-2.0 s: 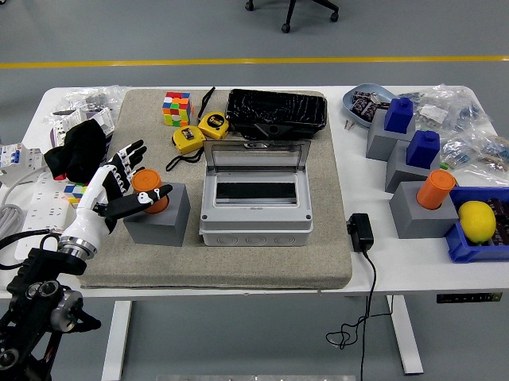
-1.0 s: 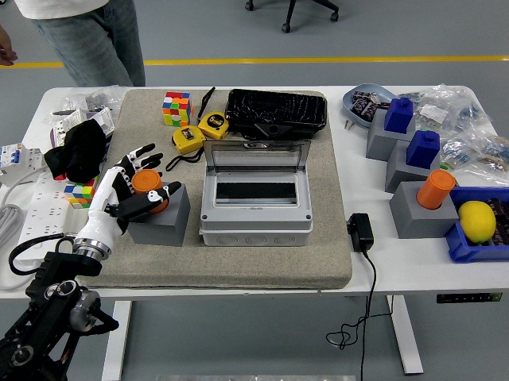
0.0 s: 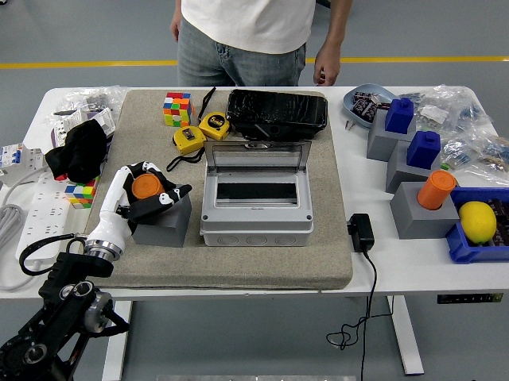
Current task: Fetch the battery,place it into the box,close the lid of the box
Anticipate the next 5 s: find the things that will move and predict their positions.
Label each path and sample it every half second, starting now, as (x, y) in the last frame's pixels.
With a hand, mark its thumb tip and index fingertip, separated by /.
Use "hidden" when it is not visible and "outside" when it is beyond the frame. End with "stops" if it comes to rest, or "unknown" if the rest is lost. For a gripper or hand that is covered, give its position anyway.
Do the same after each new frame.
orange cylindrical battery: (151, 194) (148, 192) (148, 183) (161, 152) (235, 189) (270, 204) (260, 189) (254, 180) (254, 182) (251, 188) (256, 196)
left robot hand: (190, 187)/(165, 178) (188, 185)/(162, 176) (190, 170)/(161, 161) (212, 150)/(177, 130) (289, 202)/(257, 162) (326, 225)/(298, 176) (308, 213)/(287, 162) (299, 205)/(279, 155) (300, 206)/(279, 157) (305, 201)/(279, 160) (308, 201)/(292, 162)
human hand on the left: (179, 36)/(177, 42) (193, 43)/(192, 49) (196, 46)/(193, 53) (196, 43)/(193, 50) (196, 39)/(193, 45) (194, 38)/(191, 44) (192, 39)/(190, 45) stops
human hand on the right: (316, 81)/(322, 85) (317, 81)/(324, 86) (326, 79)/(331, 83) (281, 68)/(278, 79) (259, 114)/(257, 127) (249, 131)/(249, 146) stops

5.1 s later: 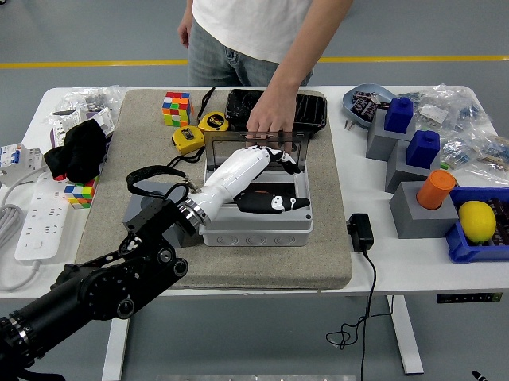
transparent box lid: (257, 151) (257, 151) (257, 151) (257, 151) (257, 151) (257, 154) (258, 167) (258, 182) (258, 181) (257, 184) (257, 187)
left robot hand: (309, 202)/(295, 163) (315, 190)/(303, 150) (321, 139)/(306, 96) (310, 149)/(296, 99) (296, 159)/(284, 100) (285, 176)/(272, 123) (301, 201)/(287, 134) (319, 235)/(310, 164) (309, 212)/(292, 149) (301, 217)/(286, 160) (238, 188)/(247, 145)
human hand on the left: (189, 42)/(187, 48) (188, 43)/(185, 49) (187, 44)/(185, 50) (187, 44)/(185, 50) (187, 44)/(185, 50) (188, 44)/(185, 50) (184, 41)/(182, 47) (163, 25)/(161, 32) (97, 17)/(99, 24) (69, 10)/(73, 17) outside
human hand on the right: (249, 131)/(249, 149) (248, 131)/(248, 150) (248, 131)/(248, 151) (248, 131)/(248, 151) (249, 133)/(249, 155) (250, 134)/(250, 157) (252, 135)/(255, 156) (247, 133)/(250, 157) (229, 131)/(243, 145) (217, 129)/(242, 147) outside

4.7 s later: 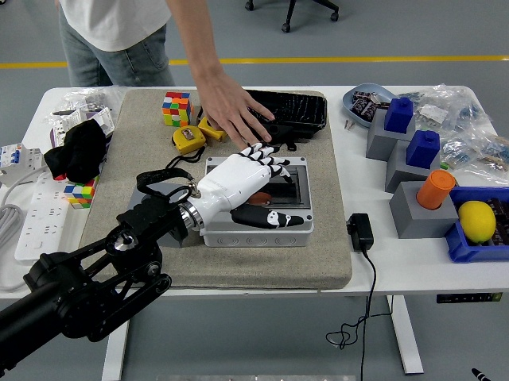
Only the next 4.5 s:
left robot hand: (302, 221)/(289, 163) (194, 166)/(220, 133) (87, 140)/(125, 110) (25, 120)/(37, 82) (36, 69)/(29, 44) (45, 58)/(34, 27) (56, 55)/(48, 25) (84, 59)/(77, 27) (104, 58)/(99, 25) (89, 29)/(86, 10)
right robot hand: (473, 370)/(507, 379) (472, 371)/(507, 379) (472, 367)/(507, 379) (475, 358)/(507, 376) (482, 340)/(507, 351) (495, 312)/(507, 315) (501, 319)/(507, 320) (505, 335)/(507, 339) (505, 333)/(507, 337) (506, 329)/(507, 334)

